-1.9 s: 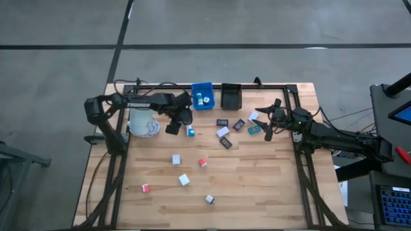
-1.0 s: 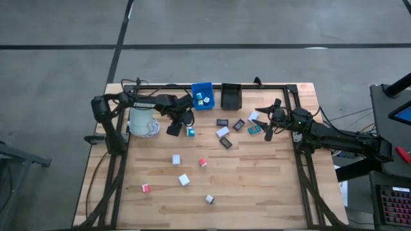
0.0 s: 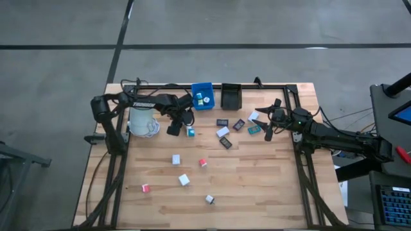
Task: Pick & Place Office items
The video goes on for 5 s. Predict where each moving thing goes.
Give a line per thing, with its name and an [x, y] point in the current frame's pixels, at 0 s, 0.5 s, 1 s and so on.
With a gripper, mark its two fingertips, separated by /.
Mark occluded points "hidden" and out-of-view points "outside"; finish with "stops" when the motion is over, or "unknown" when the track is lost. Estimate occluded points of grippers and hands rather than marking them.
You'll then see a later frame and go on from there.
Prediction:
blue and white stamp: hidden hidden hidden [202, 92] [201, 94] hidden hidden hidden hidden hidden [198, 103]
robot's left gripper: [182, 120]/[181, 124] [184, 113]/[183, 118] [197, 100]/[199, 105] [202, 90]/[205, 94] [201, 93]/[205, 97] [198, 99]/[202, 102] [198, 100]/[202, 104] [197, 99]/[202, 104] [198, 97]/[203, 102] [199, 96]/[205, 101] [191, 105]/[197, 108]

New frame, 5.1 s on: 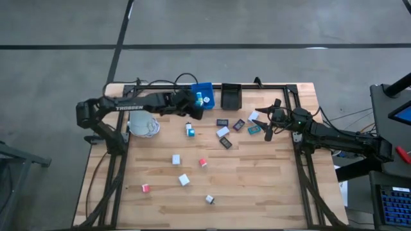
robot's left gripper: [189, 109]/[196, 111] [190, 120]/[195, 127] [194, 133]/[193, 141] [196, 129]/[195, 137] [194, 128]/[193, 136] [193, 130]/[193, 138] [193, 130]/[193, 138] [194, 131]/[193, 137] [194, 132]/[193, 137] [195, 131]/[194, 137] [201, 126]/[200, 133]

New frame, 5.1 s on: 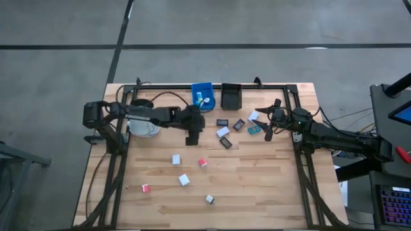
teal and white stamp: hidden [202, 113] [203, 95] [205, 93] [204, 96] hidden hidden hidden hidden [204, 103] [204, 103]
robot's left gripper: [202, 124]/[202, 130] [202, 107]/[205, 113] [202, 90]/[207, 94] [204, 90]/[209, 93] [204, 94]/[209, 96] [203, 97]/[208, 100] [203, 97]/[208, 100] [203, 96]/[209, 100] [205, 93]/[211, 98] [194, 101]/[201, 105] [185, 111]/[193, 114]

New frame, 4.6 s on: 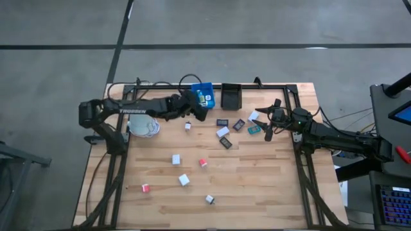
robot's left gripper: [193, 102]/[200, 106] [184, 114]/[193, 116] [183, 119]/[191, 121] [184, 123]/[191, 125] [185, 125]/[192, 127] [185, 123]/[192, 126] [185, 123]/[191, 125] [186, 123]/[191, 125] [187, 122]/[192, 124] [189, 114]/[194, 116] [191, 97]/[196, 99]

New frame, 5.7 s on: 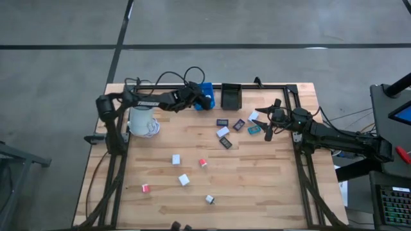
robot's left gripper: [199, 93]/[204, 96] [199, 98]/[204, 100] [199, 99]/[204, 101] [200, 99]/[204, 101] [197, 99]/[204, 101] [199, 96]/[205, 99] [199, 96]/[206, 100] [197, 102]/[203, 108] [198, 118]/[202, 125] [202, 144]/[197, 152] [206, 157]/[199, 164]

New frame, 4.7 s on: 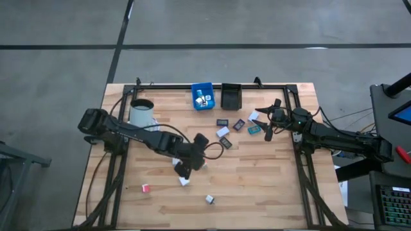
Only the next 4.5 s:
red and white stamp: [203, 163] [203, 163] [203, 163] [203, 163] [205, 162] [205, 162] [206, 161] [207, 159] [208, 156] [209, 155]
robot's left gripper: [205, 155]/[200, 162] [206, 154]/[200, 161] [206, 160]/[200, 166] [206, 160]/[200, 166] [208, 159]/[203, 165] [208, 159]/[203, 165] [208, 159]/[204, 163] [208, 159]/[205, 163] [210, 158]/[206, 162] [213, 143]/[212, 149]

